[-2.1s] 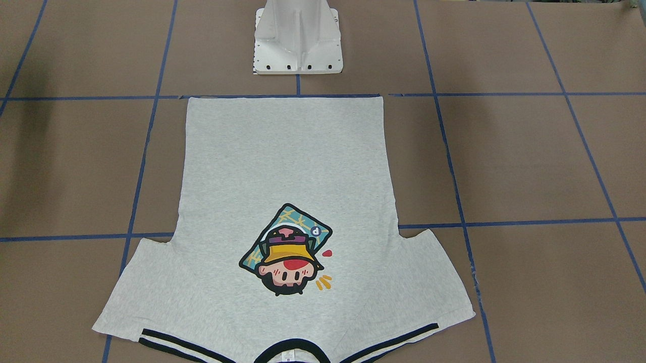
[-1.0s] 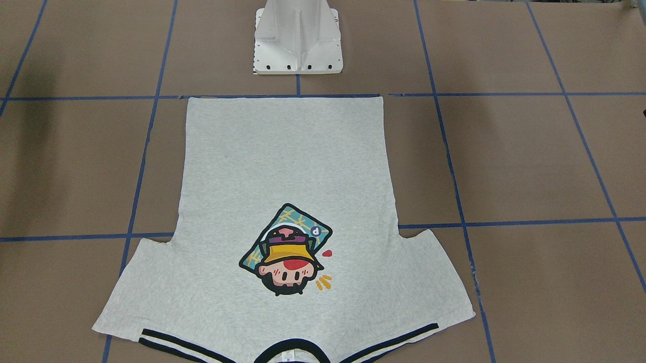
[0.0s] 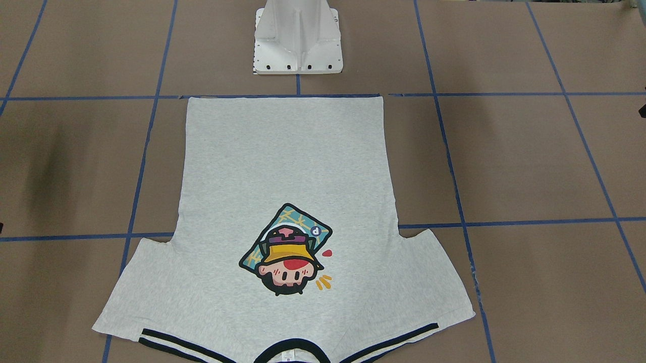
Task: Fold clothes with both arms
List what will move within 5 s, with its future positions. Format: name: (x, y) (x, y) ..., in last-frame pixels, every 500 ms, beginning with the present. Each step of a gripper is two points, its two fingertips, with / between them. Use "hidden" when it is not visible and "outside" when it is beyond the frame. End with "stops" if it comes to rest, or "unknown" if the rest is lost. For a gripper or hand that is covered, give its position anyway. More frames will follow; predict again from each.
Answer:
robot's right gripper: (8, 239)/outside (47, 286)/(3, 295) (80, 306)/(43, 311) (103, 320)/(68, 322) (109, 327)/(76, 329) (117, 332)/(88, 332) (105, 332)/(103, 332) (140, 324)/(140, 324) (205, 324)/(204, 324) (198, 339)/(197, 339) (193, 348)/(184, 346)

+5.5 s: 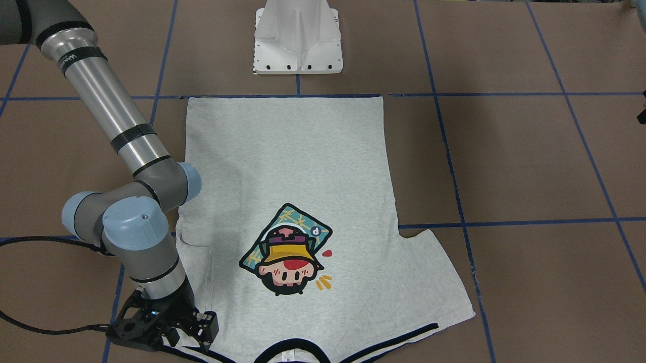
robot's left gripper: outside/(616, 136) (586, 190)/(550, 182) (516, 244)/(484, 241) (495, 291)/(466, 292) (475, 308)/(457, 309) (469, 311)/(456, 311) (462, 312)/(461, 312) (408, 304)/(407, 304) (371, 310)/(370, 310) (370, 316)/(369, 316) (363, 302)/(340, 302)
robot's right gripper: (215, 336)/(177, 331) (195, 262)/(158, 262) (161, 199)/(126, 202) (146, 181)/(112, 185) (145, 182)/(111, 185) (143, 184)/(108, 187) (140, 185)/(106, 188) (138, 186)/(104, 188) (133, 189)/(99, 191) (133, 192)/(99, 194) (147, 187)/(113, 187)

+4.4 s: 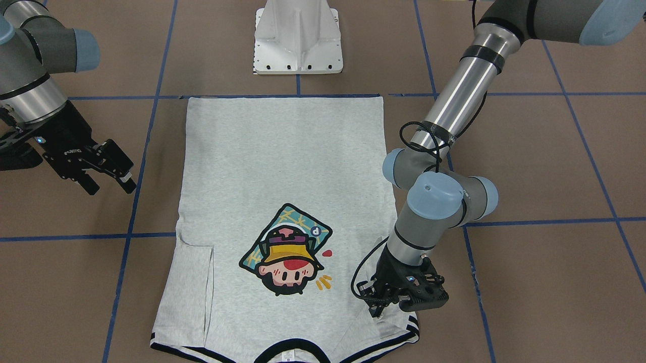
robot's left gripper: (371, 316)/(370, 316) (364, 308)/(343, 308) (348, 246)/(327, 242) (353, 197)/(335, 191) (357, 166)/(339, 156) (358, 161)/(339, 151) (359, 162)/(341, 152) (360, 162)/(342, 152) (361, 162)/(342, 152) (373, 132)/(357, 125) (391, 103)/(375, 101)
robot's right gripper: (133, 192)/(99, 193) (142, 189)/(108, 189) (181, 163)/(153, 158) (193, 127)/(169, 117) (189, 113)/(170, 101) (196, 106)/(177, 94) (200, 104)/(182, 93) (200, 104)/(185, 95) (194, 100)/(194, 100) (196, 94)/(196, 94) (197, 91)/(197, 91)

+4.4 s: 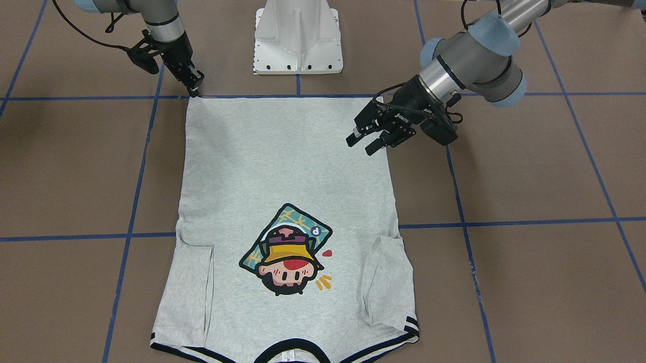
grey cartoon-print T-shirt: (288, 237) (288, 237) (288, 237) (288, 237) (288, 237) (288, 232) (288, 226) (288, 217) (289, 201) (290, 199) (292, 215)
robot's left gripper: (370, 139)/(353, 131) (388, 107)/(373, 104) (396, 94)/(379, 96) (389, 99)/(374, 103) (386, 103)/(373, 107) (378, 105)/(376, 105) (374, 96)/(374, 96) (366, 56)/(366, 56) (366, 35)/(365, 35) (378, 90)/(377, 90) (411, 162)/(410, 162)
robot's right gripper: (196, 95)/(196, 95) (197, 91)/(197, 91) (200, 89)/(200, 89) (201, 89)/(201, 89) (200, 88)/(200, 88) (200, 88)/(200, 88) (200, 84)/(200, 84) (197, 59)/(197, 59) (190, 48)/(190, 48) (174, 99)/(174, 99) (168, 167)/(168, 167)

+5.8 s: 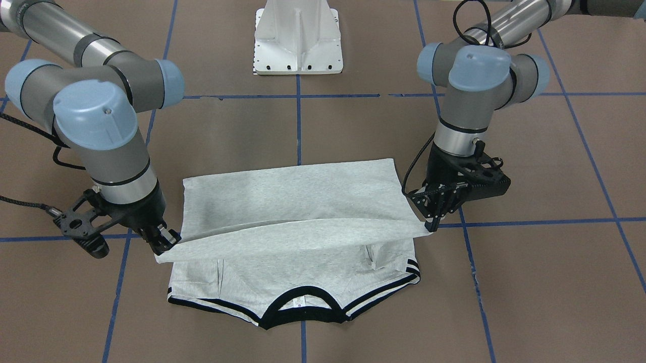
grey cartoon-print T-shirt: (295, 241) (296, 243) (297, 244) (297, 245) (297, 245) (297, 245) (297, 245) (297, 245) (297, 245) (294, 241) (281, 216)
robot's left gripper: (428, 229)/(427, 229) (425, 263)/(425, 263) (423, 274)/(423, 274) (436, 276)/(422, 278) (436, 271)/(421, 272) (434, 258)/(420, 259) (434, 258)/(419, 259) (433, 258)/(419, 259) (432, 257)/(418, 258) (432, 257)/(417, 258) (426, 250)/(412, 251)
robot's right gripper: (161, 246)/(161, 246) (166, 273)/(166, 273) (171, 280)/(170, 280) (173, 293)/(159, 283) (182, 270)/(163, 256) (193, 221)/(175, 208) (201, 207)/(183, 194) (200, 203)/(182, 190) (198, 201)/(183, 190) (191, 188)/(191, 188) (190, 157)/(189, 157)

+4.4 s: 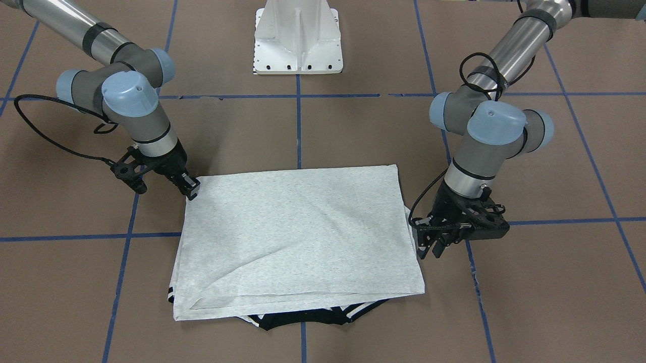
grey cartoon-print T-shirt: (297, 245) (283, 221) (270, 196) (261, 175) (255, 156) (250, 137) (248, 127) (249, 128) (250, 129) (273, 163) (295, 197)
robot's left gripper: (432, 257)/(418, 258) (427, 252)/(413, 253) (418, 235)/(403, 236) (387, 190)/(372, 190) (369, 152)/(353, 152) (364, 129)/(345, 131) (359, 129)/(342, 131) (359, 133)/(346, 135) (360, 143)/(359, 143) (377, 192)/(377, 192) (382, 276)/(381, 276)
robot's right gripper: (191, 191)/(191, 190) (191, 167)/(190, 167) (191, 104)/(190, 104) (203, 47)/(202, 46) (213, 35)/(201, 28) (212, 77)/(189, 58) (201, 103)/(179, 83) (200, 106)/(178, 86) (200, 106)/(178, 86) (202, 106)/(180, 86) (204, 112)/(182, 93)

